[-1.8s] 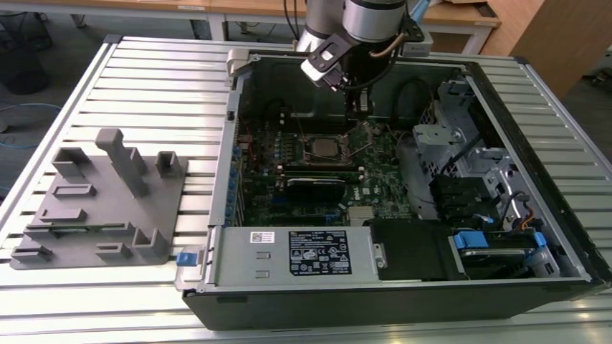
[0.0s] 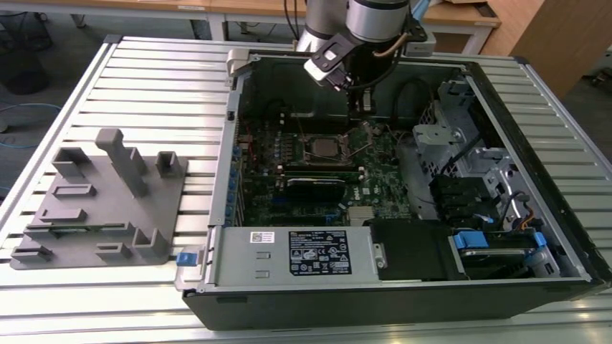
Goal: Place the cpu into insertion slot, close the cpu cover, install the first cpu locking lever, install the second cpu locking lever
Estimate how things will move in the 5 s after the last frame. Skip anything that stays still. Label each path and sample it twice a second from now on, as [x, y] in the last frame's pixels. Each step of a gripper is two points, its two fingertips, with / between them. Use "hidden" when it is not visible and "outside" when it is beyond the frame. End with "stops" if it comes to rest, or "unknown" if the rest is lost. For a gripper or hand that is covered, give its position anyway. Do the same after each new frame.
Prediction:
gripper: [352, 137]/[352, 136] [357, 137]/[357, 136] [359, 137]/[358, 136] [359, 136]/[359, 136] [361, 136]/[361, 136] [365, 136]/[365, 136] [369, 136]/[369, 136] [372, 136]/[372, 136] [376, 136]/[375, 136] stops

